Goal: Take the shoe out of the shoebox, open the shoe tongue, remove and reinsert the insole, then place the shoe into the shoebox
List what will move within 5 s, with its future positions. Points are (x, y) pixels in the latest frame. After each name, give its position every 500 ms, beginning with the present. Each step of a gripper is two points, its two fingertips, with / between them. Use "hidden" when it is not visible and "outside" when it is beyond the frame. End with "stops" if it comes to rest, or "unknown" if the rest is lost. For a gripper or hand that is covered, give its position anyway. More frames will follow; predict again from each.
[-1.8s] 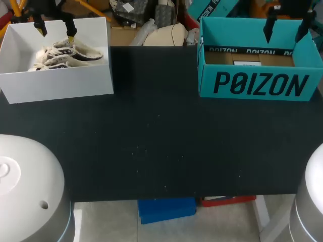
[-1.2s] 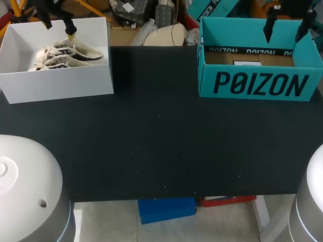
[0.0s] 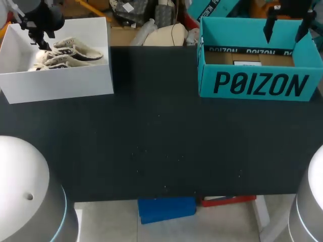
black and white canvas shoe: (62, 69) (62, 69) (62, 69) (62, 69) (62, 69) (62, 68) (59, 54) (65, 42) (91, 50) (121, 90) (139, 110)
robot's left gripper: (53, 38)/(50, 49) (62, 43)/(60, 53) (68, 56)/(67, 61) (69, 63)/(69, 65) (70, 67)/(69, 69) (70, 66)/(70, 66) (66, 47)/(66, 48) (68, 30)/(68, 31) (96, 39)/(96, 39) (130, 81)/(130, 81) (146, 99)/(146, 99)

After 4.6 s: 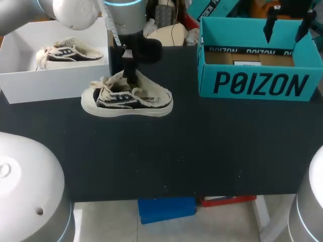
black and white canvas shoe: (127, 98) (142, 113) (152, 129) (155, 131) stops
robot's left gripper: (134, 86)/(134, 87) (149, 103)/(149, 103) (160, 120)/(160, 121) (171, 110)/(168, 118) (147, 89)/(137, 106) (116, 93)/(105, 113) (111, 95)/(101, 117) stops
robot's right gripper: (268, 42)/(294, 42) (268, 42)/(294, 42) (268, 42)/(294, 42) (268, 42)/(294, 42) (268, 42)/(294, 42) (268, 42)/(294, 42) (268, 42)/(294, 42) (259, 41)/(283, 40) (205, 81)/(226, 71) (184, 101)/(195, 84) (178, 110)/(187, 89)

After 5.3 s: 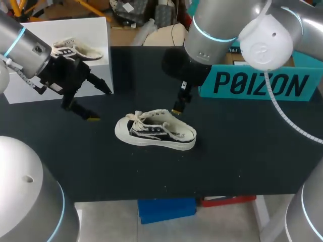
robot's left gripper: (110, 95)/(101, 118) (110, 96)/(101, 118) (110, 96)/(101, 118) (110, 96)/(101, 118) (110, 95)/(101, 118) (110, 95)/(101, 118) (110, 95)/(101, 118) (110, 95)/(101, 118) (110, 95)/(101, 118) (114, 99)/(105, 122) (135, 100)/(131, 123)
robot's right gripper: (175, 111)/(182, 91) (185, 117)/(187, 94) (191, 119)/(194, 97) (190, 128)/(194, 106) (187, 138)/(190, 117) (183, 143)/(187, 123) (179, 145)/(183, 125) (177, 148)/(181, 128) stops

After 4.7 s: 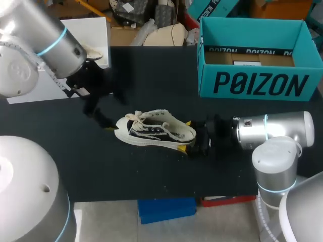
robot's left gripper: (125, 106)/(115, 128) (137, 102)/(134, 125) (138, 101)/(138, 123) (143, 99)/(155, 116) (140, 101)/(162, 112) (143, 106)/(169, 111) (148, 106)/(174, 112) (149, 111)/(174, 120) (152, 112)/(175, 123) (156, 117)/(178, 129) (151, 118)/(171, 131)

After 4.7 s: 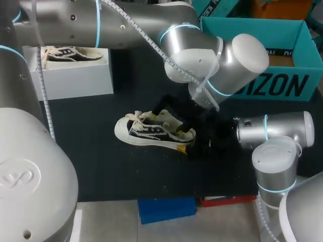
robot's left gripper: (155, 118)/(176, 130) (148, 118)/(168, 131) (152, 124)/(161, 132) (160, 126)/(161, 127) (154, 114)/(154, 115) (134, 113)/(134, 113) (124, 113)/(129, 114) (104, 111)/(127, 117) (96, 117)/(121, 122) (98, 119)/(121, 124) (119, 106)/(135, 111)

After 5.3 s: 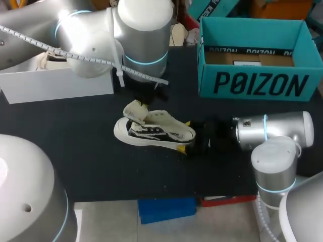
robot's left gripper: (141, 104)/(146, 106) (155, 102)/(155, 102) (151, 112)/(151, 112) (159, 116)/(159, 116) (159, 119)/(159, 119) (164, 122)/(164, 122) (165, 133)/(165, 133) (166, 141)/(166, 141) (167, 144)/(167, 144) (167, 141)/(165, 146) (166, 140)/(165, 144)

